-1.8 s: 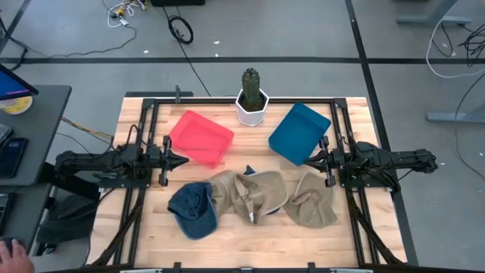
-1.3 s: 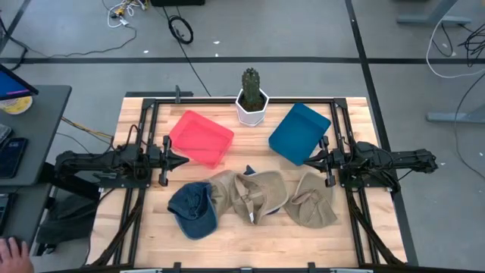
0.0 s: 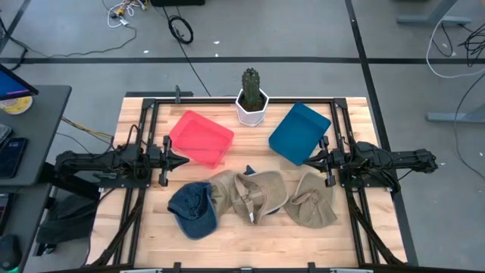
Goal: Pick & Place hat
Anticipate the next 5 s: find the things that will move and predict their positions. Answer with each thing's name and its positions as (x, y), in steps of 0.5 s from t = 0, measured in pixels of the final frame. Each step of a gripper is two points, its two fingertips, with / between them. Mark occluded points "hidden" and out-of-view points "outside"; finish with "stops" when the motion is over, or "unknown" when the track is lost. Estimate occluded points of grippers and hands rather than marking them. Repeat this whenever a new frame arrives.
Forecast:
robot's left gripper: (189, 161)/(189, 161) (189, 161)/(189, 161) (189, 160)/(189, 160) (185, 150)/(185, 150) (158, 123)/(158, 123) (161, 114)/(161, 116) (180, 113)/(182, 122) (204, 133)/(206, 144) (209, 142)/(211, 153) stops
robot's right gripper: (303, 163)/(303, 162) (303, 163)/(303, 162) (304, 163)/(304, 161) (322, 139)/(321, 138) (322, 123)/(322, 122) (315, 122)/(315, 121) (319, 140)/(320, 132) (317, 163)/(315, 149) (314, 182)/(307, 169) (307, 186)/(298, 176) (309, 185)/(302, 178)

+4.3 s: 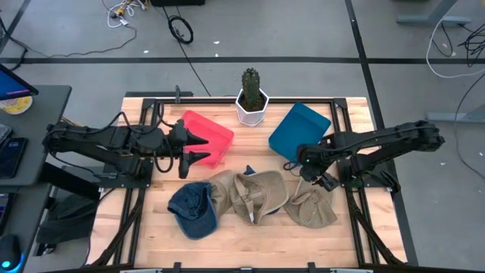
beige baseball cap: (311, 202) (311, 202) (308, 200) (312, 196) (314, 183) (291, 147) (274, 131) (259, 121) (254, 117) (252, 118) (247, 122)
robot's left gripper: (209, 143)/(210, 154) (208, 143)/(210, 154) (208, 143)/(210, 154) (208, 143)/(210, 154) (208, 143)/(210, 155) (207, 142)/(211, 150) (206, 133)/(210, 129) (213, 129)/(212, 120) (227, 131)/(226, 121) (228, 120)/(226, 110) (227, 116)/(227, 115)
robot's right gripper: (313, 185)/(304, 174) (309, 187)/(300, 178) (306, 180)/(305, 179) (316, 176)/(315, 175) (327, 163)/(327, 163) (313, 129)/(313, 129) (289, 110)/(289, 110) (280, 111)/(280, 111) (280, 110)/(280, 110) (278, 112)/(278, 112) (272, 116)/(273, 115)

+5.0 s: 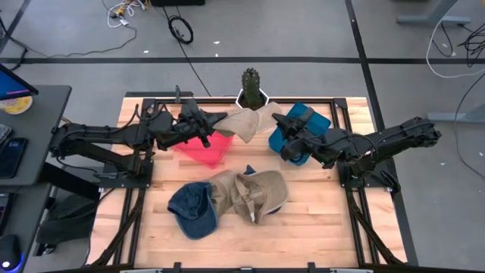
beige baseball cap: (247, 122) (241, 123) (218, 135) (200, 149) (197, 133) (198, 136) (201, 136) (199, 136) (195, 135) stops
robot's left gripper: (227, 116)/(227, 115) (223, 113)/(223, 113) (212, 125)/(212, 125) (208, 141)/(208, 141) (203, 130)/(203, 130) (202, 137)/(202, 137) (205, 140)/(205, 140) (192, 138)/(192, 139) (186, 133)/(187, 133) (188, 124)/(188, 125) (188, 126)/(188, 126)
robot's right gripper: (272, 116)/(273, 115) (280, 114)/(285, 106) (302, 109)/(313, 100) (301, 113)/(312, 104) (300, 114)/(310, 106) (296, 117)/(306, 109) (296, 117)/(306, 109) (295, 120)/(305, 111) (295, 120)/(305, 111) (294, 121)/(303, 112) (287, 126)/(296, 118)

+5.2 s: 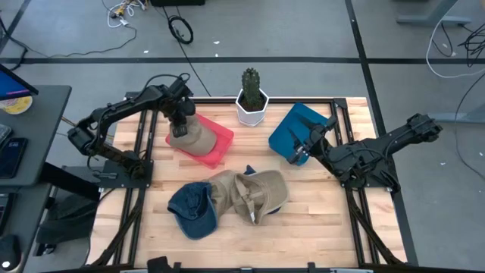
robot's left gripper: (185, 124)/(185, 124) (190, 121)/(190, 121) (190, 121)/(190, 122) (188, 119)/(189, 121) (186, 117)/(189, 127) (182, 106)/(191, 117) (199, 115)/(206, 126) (203, 138)/(209, 150) stops
robot's right gripper: (287, 126)/(296, 117) (287, 124)/(297, 116) (287, 124)/(297, 115) (287, 124)/(297, 115) (287, 124)/(297, 115) (288, 123)/(297, 115) (292, 147)/(297, 139) (294, 157)/(298, 149) (287, 186)/(290, 180) (284, 190)/(290, 186) (283, 187)/(289, 185)

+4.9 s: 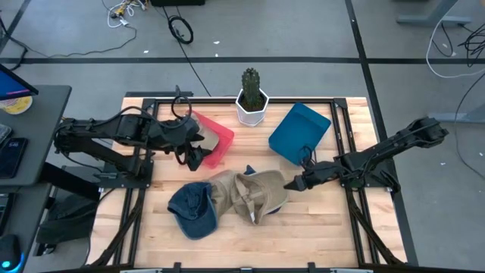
beige baseball cap: (258, 196) (258, 196) (258, 196) (258, 191) (260, 174) (268, 139) (264, 127) (253, 124) (246, 126) (240, 128) (240, 129)
robot's left gripper: (204, 139)/(211, 152) (204, 137)/(211, 150) (204, 137)/(211, 150) (203, 137)/(211, 150) (203, 139)/(212, 149) (214, 133)/(220, 136) (213, 113)/(215, 104) (215, 116)/(217, 104) (226, 115)/(227, 103) (228, 108)/(228, 101) (228, 105)/(228, 104)
robot's right gripper: (284, 187)/(289, 185) (279, 189)/(284, 187) (279, 188)/(281, 188) (278, 187)/(278, 186) (289, 165)/(289, 165) (298, 139)/(298, 138) (298, 126)/(298, 126) (282, 124)/(283, 124) (274, 133)/(274, 132) stops

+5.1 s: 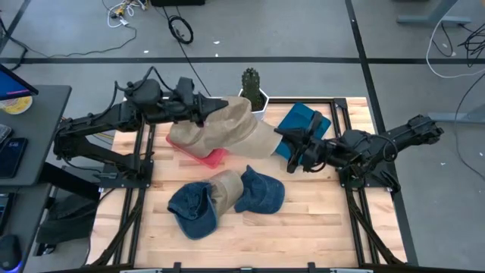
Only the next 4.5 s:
beige baseball cap: (240, 129) (246, 129) (241, 130) (223, 128) (205, 127) (198, 134) (199, 134) stops
robot's left gripper: (228, 104)/(228, 104) (227, 104)/(227, 103) (227, 107)/(227, 107) (221, 125)/(221, 125) (206, 116)/(207, 117) (211, 124)/(212, 125) (210, 128)/(211, 129) (205, 125)/(206, 126) (203, 119)/(204, 120) (214, 128)/(215, 129)
robot's right gripper: (274, 131)/(275, 130) (279, 138)/(286, 123) (280, 147)/(288, 132) (293, 148)/(299, 139) (291, 151)/(297, 143) stops

